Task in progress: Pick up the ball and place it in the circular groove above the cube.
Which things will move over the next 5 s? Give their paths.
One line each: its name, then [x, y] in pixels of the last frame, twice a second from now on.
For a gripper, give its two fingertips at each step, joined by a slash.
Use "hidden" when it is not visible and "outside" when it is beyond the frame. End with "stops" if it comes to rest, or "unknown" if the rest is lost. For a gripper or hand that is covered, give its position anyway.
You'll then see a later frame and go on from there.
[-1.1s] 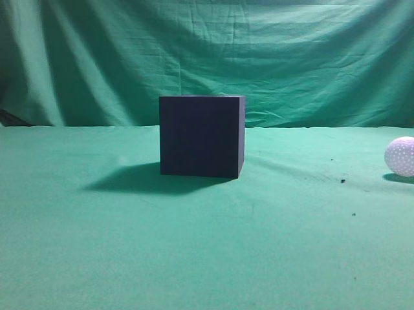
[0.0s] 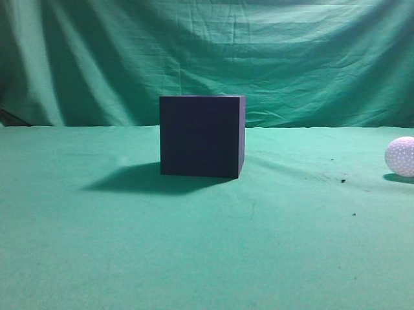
white golf ball: [405, 156] [405, 156] [405, 156] [405, 156] [405, 156] [405, 156] [405, 156] [407, 156] [322, 122] [233, 86] [206, 94]
robot's right gripper: outside outside outside outside outside outside [397, 148]/outside [393, 160]/outside [282, 45]/[305, 48] [196, 69]/[218, 72] [183, 77]/[222, 81]

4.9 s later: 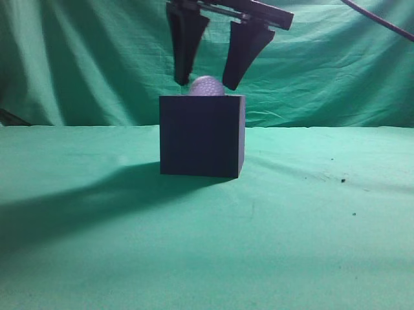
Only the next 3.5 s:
robot's right gripper: [187, 83]/[219, 86] outside/[215, 1] outside outside stops

